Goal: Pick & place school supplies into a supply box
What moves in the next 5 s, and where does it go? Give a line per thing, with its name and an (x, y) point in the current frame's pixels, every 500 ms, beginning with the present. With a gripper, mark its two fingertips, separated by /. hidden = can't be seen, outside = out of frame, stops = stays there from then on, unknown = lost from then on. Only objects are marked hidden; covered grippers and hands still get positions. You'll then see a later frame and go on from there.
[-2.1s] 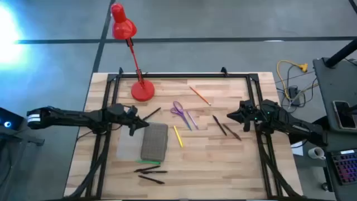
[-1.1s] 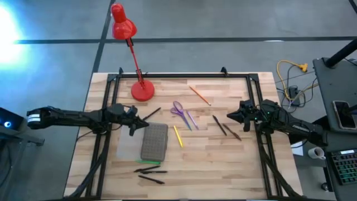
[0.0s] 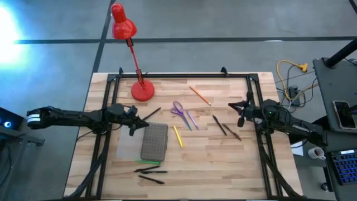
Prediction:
clear supply box with grey lid: (142, 141) (142, 141) (142, 141) (142, 141) (142, 141) (142, 141) (142, 141) (142, 141) (142, 141) (146, 141) (159, 142)
yellow pen: (178, 136) (178, 136) (178, 136) (178, 136) (178, 136) (178, 136) (178, 136) (178, 136) (178, 136) (178, 136) (189, 139)
robot's left gripper: (149, 125)/(149, 125) (151, 116)/(151, 116) (153, 100)/(153, 100) (158, 98)/(158, 98) (148, 102)/(148, 102) (142, 111)/(142, 111) (130, 115)/(130, 115) (119, 121)/(121, 123) (119, 124)/(120, 125) (123, 125)/(125, 126) (142, 124)/(143, 125)
robot's right gripper: (228, 105)/(228, 105) (228, 108)/(228, 108) (259, 87)/(259, 87) (240, 78)/(240, 78) (222, 77)/(222, 77) (193, 92)/(193, 92) (182, 98)/(185, 96) (180, 101)/(184, 98) (182, 103)/(186, 100) stops

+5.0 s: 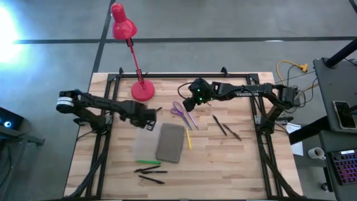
clear supply box with grey lid: (159, 142) (176, 143) (176, 143) (176, 143) (176, 143) (176, 143) (176, 141) (178, 151) (191, 165) (202, 171) (202, 171)
yellow pen: (189, 139) (205, 147) (205, 147) (205, 147) (205, 147) (205, 147) (205, 147) (205, 147) (215, 145) (224, 142) (224, 142)
robot's left gripper: (142, 124)/(143, 125) (155, 119)/(157, 120) (148, 140)/(149, 142) (154, 161)/(155, 162) (157, 160)/(159, 161) (156, 152)/(157, 153) (156, 150)/(158, 151) (159, 142)/(160, 143) (154, 143)/(156, 143) (149, 142)/(151, 143) (148, 142)/(149, 143)
robot's right gripper: (183, 104)/(188, 101) (184, 107)/(188, 104) (184, 111)/(188, 108) (182, 118)/(185, 114) (177, 121)/(180, 118) (176, 128)/(178, 125) (175, 128)/(176, 125) (170, 135)/(169, 132) (164, 142)/(164, 138) (183, 132)/(183, 127) (213, 130)/(214, 125)

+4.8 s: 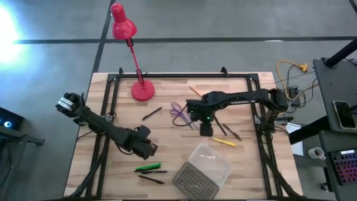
purple scissors: (180, 114) (180, 114) (180, 114) (180, 114) (180, 114) (181, 114) (184, 117) (192, 129) (201, 142) (208, 158) (212, 165)
lilac pen: (192, 120) (192, 120) (192, 120) (192, 120) (192, 120) (192, 119) (193, 119) (195, 117) (197, 115) stops
robot's left gripper: (148, 141)/(149, 142) (151, 144)/(152, 144) (151, 144)/(153, 145) (152, 141)/(153, 142) (152, 141)/(153, 142) (151, 139)/(152, 140) (148, 137)/(149, 138) (146, 134)/(147, 135) stops
robot's right gripper: (204, 129)/(204, 124) (226, 135)/(226, 130) (224, 142)/(225, 137) (200, 122)/(203, 119) (175, 115)/(178, 111) (174, 113)/(176, 110) (175, 112)/(176, 111) (182, 108)/(183, 107) (193, 130)/(193, 129) (204, 156)/(205, 155) (203, 157)/(207, 153)

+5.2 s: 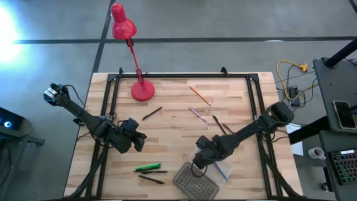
purple scissors: (212, 165) (212, 165) (211, 164) (205, 162) stops
black pen: (152, 114) (152, 114) (152, 114) (152, 114) (152, 114) (152, 114) (152, 114) (152, 112) (170, 118) (189, 124) (203, 146)
robot's left gripper: (145, 135)/(147, 136) (146, 136)/(147, 137) (147, 136)/(148, 137) (147, 137)/(149, 138) (148, 139)/(149, 139) (149, 120)/(151, 122) (148, 112)/(152, 116) (149, 113)/(152, 117) (156, 114)/(156, 115) (187, 120)/(187, 121) (208, 149)/(208, 150)
robot's right gripper: (199, 154)/(204, 149) (204, 146)/(208, 141) (222, 165)/(223, 160) (209, 163)/(211, 158) (206, 151)/(208, 147) (214, 135)/(217, 131) (222, 133)/(224, 129) (222, 130)/(225, 127) (226, 138)/(230, 134) (238, 139)/(241, 137) (247, 139)/(250, 138)

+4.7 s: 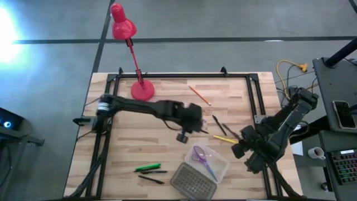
clear supply box with grey lid: (200, 171) (200, 171) (195, 170) (186, 154) (180, 145) stops
purple scissors: (203, 162) (203, 162) (197, 156) (187, 141) (181, 132) stops
black pen: (198, 129) (207, 158) (202, 153) (193, 137) (187, 126) stops
brown pen: (232, 132) (232, 132) (232, 132) (232, 132) (232, 132) (232, 132) (232, 132) (232, 133) (231, 134) (231, 134) (213, 121)
robot's left gripper: (197, 130)/(197, 130) (206, 157)/(206, 157) (190, 148)/(188, 155) (177, 126)/(177, 133) (154, 138)/(155, 145) (148, 154)/(150, 161) (149, 154)/(151, 159) stops
robot's right gripper: (240, 140)/(242, 138) (249, 141)/(251, 140) (248, 143)/(250, 141) (240, 146)/(242, 144) (228, 150)/(230, 147) (227, 142)/(229, 140) (231, 133)/(233, 131) (231, 134)/(233, 132) (232, 135)/(235, 132) (231, 134)/(232, 133) (212, 124)/(212, 123)

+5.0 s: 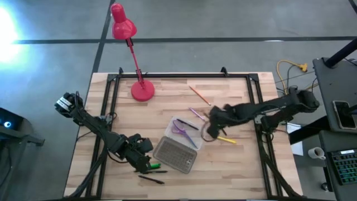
brown pen: (213, 121) (195, 126) (192, 127) stops
green pen: (148, 166) (148, 166) (148, 166) (148, 166) (148, 166) (148, 166) (148, 166) (147, 165) (144, 163) (143, 160) (142, 160)
robot's left gripper: (148, 152)/(150, 158) (144, 157)/(146, 163) (145, 160)/(147, 165) (147, 161)/(147, 166) (147, 162)/(148, 166) (148, 163)/(149, 167) (150, 165)/(150, 169) (148, 165)/(148, 166) (146, 164)/(146, 165) (143, 156)/(144, 159) (142, 156)/(143, 161)
robot's right gripper: (212, 124)/(212, 123) (190, 130)/(191, 128) (196, 130)/(198, 126) (210, 135)/(212, 131) (211, 136)/(214, 132) (211, 134)/(213, 130) (211, 133)/(214, 129) stops

